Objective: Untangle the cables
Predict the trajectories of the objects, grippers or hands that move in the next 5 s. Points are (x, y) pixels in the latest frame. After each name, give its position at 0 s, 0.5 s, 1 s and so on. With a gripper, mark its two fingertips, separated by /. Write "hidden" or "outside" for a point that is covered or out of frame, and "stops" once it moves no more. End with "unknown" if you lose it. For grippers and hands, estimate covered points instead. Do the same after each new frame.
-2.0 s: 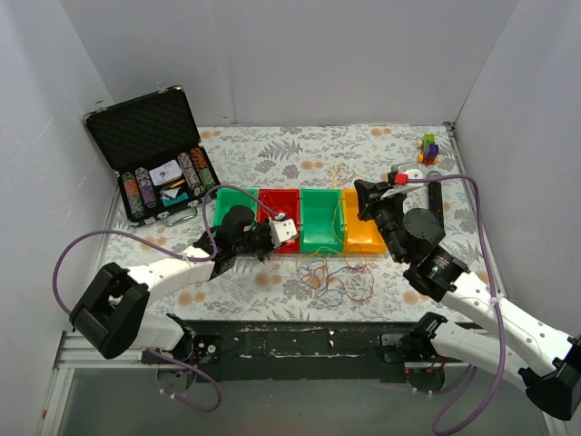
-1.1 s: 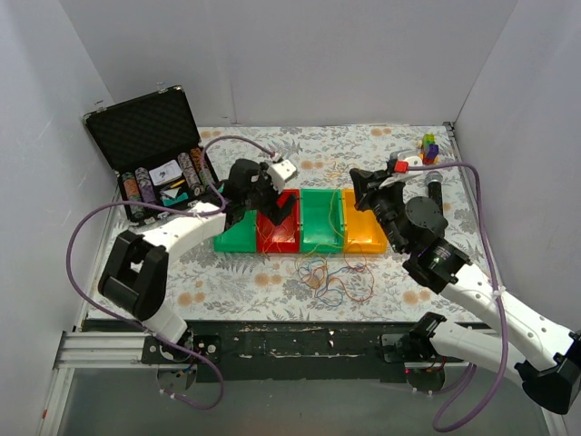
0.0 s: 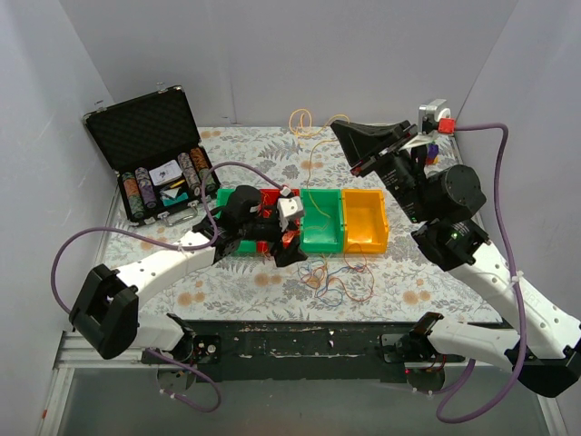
yellow cable: (313, 156) (325, 147) (311, 177) (302, 189) (293, 202) (284, 215) (279, 223) stops
robot's left gripper: (298, 229)/(307, 257) (311, 232)/(312, 233) (294, 160)/(296, 162) (286, 135)/(287, 136) (284, 172)/(285, 173) (275, 188)/(276, 189) (268, 193)/(269, 194) (265, 196)/(273, 205) (246, 161)/(274, 182) (181, 119)/(219, 131) (187, 152)/(220, 161)
robot's right gripper: (335, 121)/(335, 121) (353, 117)/(353, 117) (339, 149)/(339, 149) (321, 166)/(321, 166) (297, 185)/(297, 185) (283, 197)/(283, 197) (278, 208)/(296, 200) (306, 214)/(317, 209) (301, 204)/(302, 204) (290, 223)/(303, 216) (302, 222)/(317, 216)

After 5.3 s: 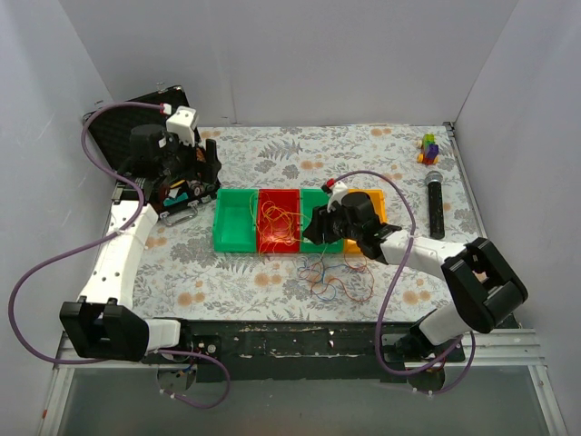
robot's right gripper: (304, 232)/(315, 228) (303, 229)/(311, 225) (305, 220)/(317, 214) (302, 221)/(307, 218) (302, 216)/(313, 210) (300, 222)/(305, 219) (305, 216)/(305, 216) (269, 191)/(269, 191) (278, 219)/(278, 219) (268, 203)/(277, 198) (278, 211)/(295, 200)

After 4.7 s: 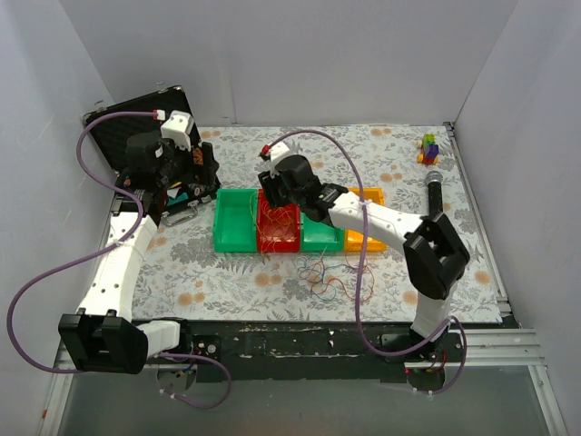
robot's left gripper: (185, 156)/(218, 164) (185, 154)/(218, 161) (185, 152)/(217, 160) (180, 151)/(213, 159) (176, 151)/(210, 158) (178, 152)/(211, 159) (180, 152)/(212, 159) (196, 158)/(224, 169) (245, 207)/(267, 228) stops
robot's right gripper: (264, 195)/(276, 188) (282, 249)/(294, 239) (268, 268)/(283, 256) (276, 244)/(276, 244) (271, 204)/(271, 204) (261, 237)/(269, 232) (255, 207)/(266, 200) (304, 242)/(318, 235) (313, 263)/(328, 258) (313, 274)/(322, 271) (317, 272)/(317, 272)

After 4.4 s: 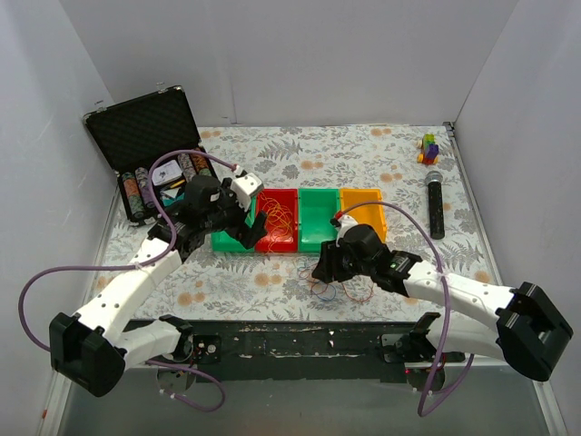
red-orange cable: (341, 277) (341, 277) (341, 277) (341, 277) (341, 277) (340, 266) (334, 239) (332, 211) (336, 180) (339, 131) (344, 121)
blue cable: (322, 276) (322, 276) (322, 276) (322, 276) (322, 276) (321, 276) (319, 263) (319, 263) (320, 285) (315, 285) (313, 285)
white cable: (318, 272) (318, 272) (318, 272) (318, 272) (318, 272) (318, 272) (317, 264) (318, 266) (320, 281) (315, 283) (314, 284)
robot's left gripper: (245, 210)/(267, 232) (243, 207)/(266, 231) (247, 209)/(268, 233) (252, 211)/(272, 237) (252, 211)/(272, 236) (251, 210)/(271, 236) (262, 205)/(281, 234) (271, 203)/(286, 236) (289, 220)/(300, 251) (305, 263)/(305, 299) (322, 264)/(327, 292)
robot's right gripper: (313, 274)/(324, 271) (316, 274)/(318, 274) (319, 256)/(322, 255) (347, 258)/(372, 259) (372, 276)/(381, 277) (370, 266)/(370, 266) (354, 204)/(354, 204) (355, 164)/(355, 164) (349, 148)/(349, 148) (364, 98)/(364, 98) (361, 89)/(361, 89)

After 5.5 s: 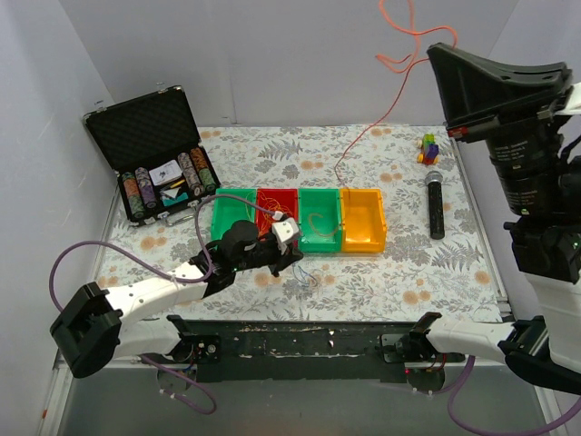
red-orange cable: (389, 89) (455, 127) (323, 130) (323, 146) (320, 146) (319, 167) (318, 188) (315, 204) (316, 211) (318, 218) (319, 221)
blue cable: (301, 274) (296, 278) (285, 248) (283, 243) (281, 241) (281, 238) (281, 235) (280, 230) (280, 222) (280, 213) (280, 204)
white cable: (304, 279) (298, 282) (286, 265) (281, 258) (278, 255) (279, 254) (280, 253) (278, 252) (278, 250) (279, 249) (279, 245)
robot's left gripper: (303, 255)/(304, 257) (296, 256)/(296, 258) (300, 228)/(301, 229) (291, 224)/(291, 225) (289, 222)/(289, 223) (287, 220)/(287, 221) (286, 219)/(287, 221) (286, 218)/(286, 220) (286, 218)/(287, 220) (286, 207)/(287, 209) (287, 199)/(288, 200)
robot's right gripper: (433, 44)/(433, 44) (461, 45)/(461, 45) (344, 89)/(344, 89) (334, 99)/(334, 99) (333, 115)/(333, 115) (341, 114)/(341, 114) (330, 160)/(330, 160) (317, 195)/(317, 195) (320, 217)/(326, 216) (317, 208)/(335, 199) (308, 265)/(320, 245)

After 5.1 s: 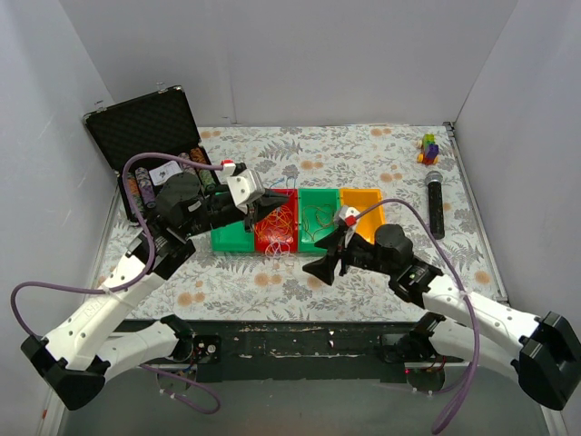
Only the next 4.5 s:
blue cable: (280, 202) (281, 200) (271, 190) (252, 171) (138, 113) (186, 152) (231, 177) (233, 194) (231, 207) (231, 214)
white cable: (279, 244) (280, 242) (288, 240) (304, 236) (341, 223) (356, 203) (362, 204) (360, 213) (360, 221) (360, 224)
robot's left gripper: (288, 197)/(289, 199) (290, 196)/(291, 198) (290, 195)/(290, 197) (261, 167)/(263, 169) (147, 95)/(150, 96) (190, 136)/(192, 137) (238, 171)/(240, 172) (234, 169)/(235, 170) (231, 176)/(232, 177) (230, 178)/(231, 179)
robot's right gripper: (303, 266)/(315, 244) (286, 255)/(296, 234) (284, 239)/(286, 235) (310, 231)/(310, 231) (353, 219)/(353, 219) (366, 195)/(366, 195) (371, 189)/(371, 189) (368, 207)/(368, 207) (355, 193)/(375, 191) (356, 187)/(378, 185)

